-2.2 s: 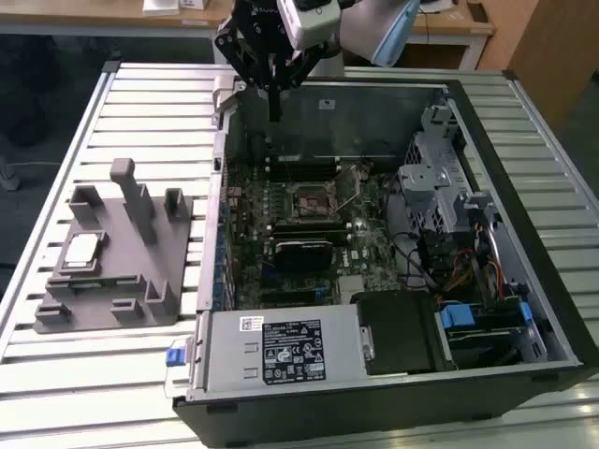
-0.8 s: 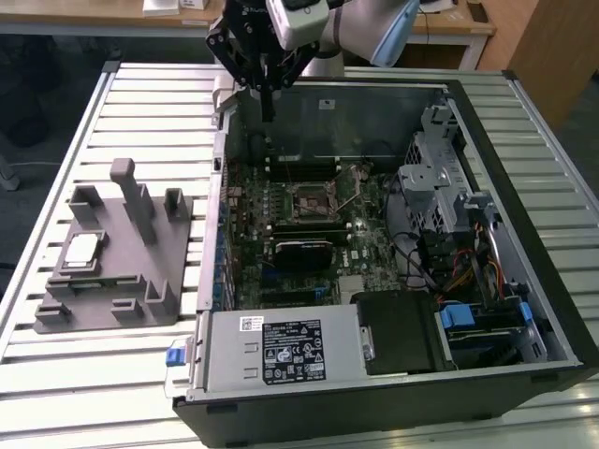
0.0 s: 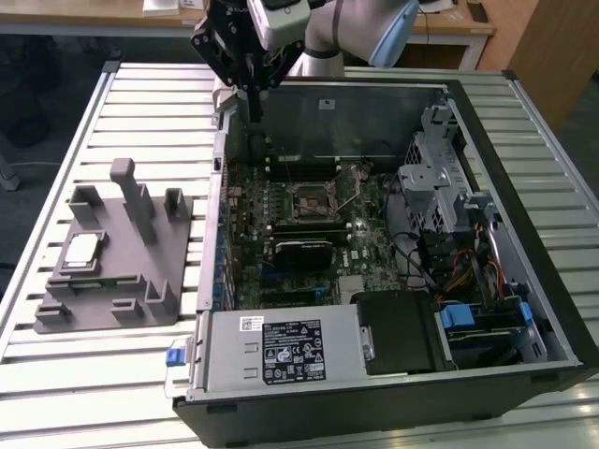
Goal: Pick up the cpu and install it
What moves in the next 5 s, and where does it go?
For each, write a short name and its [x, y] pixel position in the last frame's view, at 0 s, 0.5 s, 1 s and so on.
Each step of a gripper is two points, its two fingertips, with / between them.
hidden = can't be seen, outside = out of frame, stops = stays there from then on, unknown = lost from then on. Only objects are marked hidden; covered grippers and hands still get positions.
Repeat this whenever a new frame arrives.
gripper: [233, 158]/[233, 158] [224, 159]/[224, 159] [214, 159]/[214, 159] [201, 159]/[201, 159] [189, 160]/[188, 160] [176, 161]/[176, 161] [166, 161]/[165, 161] [155, 162]/[154, 162] [144, 163]/[143, 163] [126, 165]/[125, 165] [114, 165]/[114, 165]

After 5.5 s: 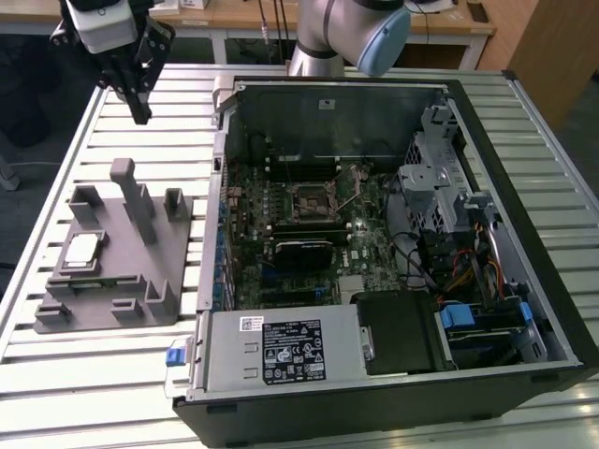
gripper: [103, 166]/[102, 166] [91, 167]/[91, 167] [80, 168]/[80, 168] [69, 169]/[68, 169] [57, 170]/[56, 170] [46, 171]/[46, 171] [35, 172]/[34, 172] [25, 173]/[24, 173] [14, 174]/[13, 174] [3, 175]/[3, 175] outside

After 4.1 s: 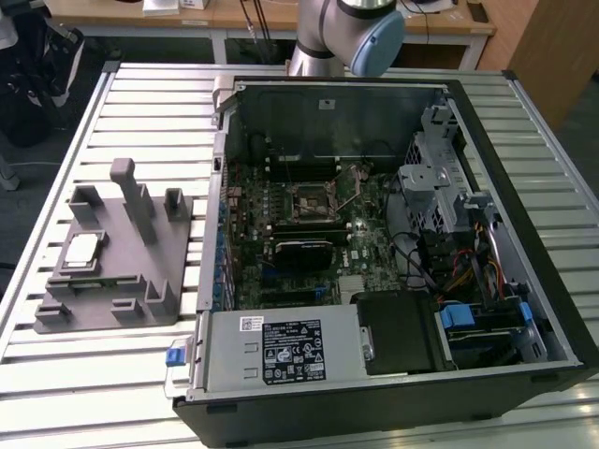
gripper: [12, 174]/[11, 174] [1, 175]/[0, 175] outside outside outside outside outside outside outside outside outside

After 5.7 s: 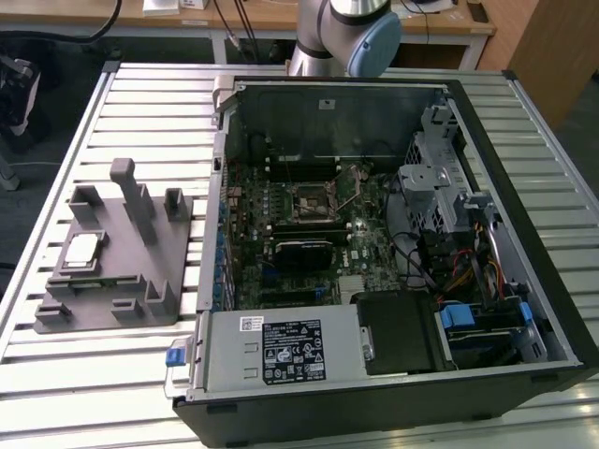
gripper: outside outside outside outside outside [1, 224]/outside [7, 228]/outside [9, 232]/outside [14, 235]/outside [19, 239]/outside [23, 244]/outside

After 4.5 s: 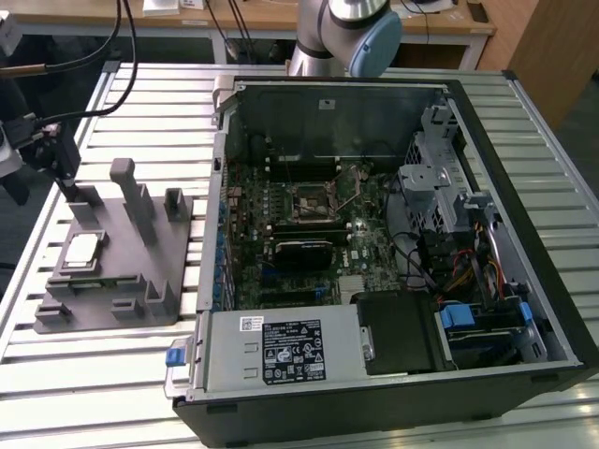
gripper: [19, 239]/outside [23, 244]/outside [25, 247]/outside [27, 252]/outside [29, 255]/outside [32, 259]/outside [34, 262]/outside [37, 264]/outside [39, 266]/outside [40, 268]/outside [42, 271]/outside

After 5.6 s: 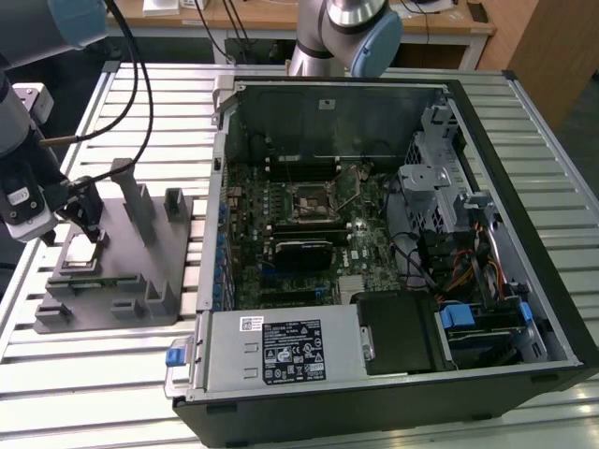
gripper: [45, 275]/outside [47, 277]/[1, 281] [49, 279]/[3, 284] [50, 281]/[5, 285] [51, 282]/[6, 286] [52, 283]/[7, 287] [50, 284]/[10, 288] [50, 285]/[11, 288] [48, 286]/[16, 289] [48, 285]/[16, 288] [44, 281]/[12, 284]

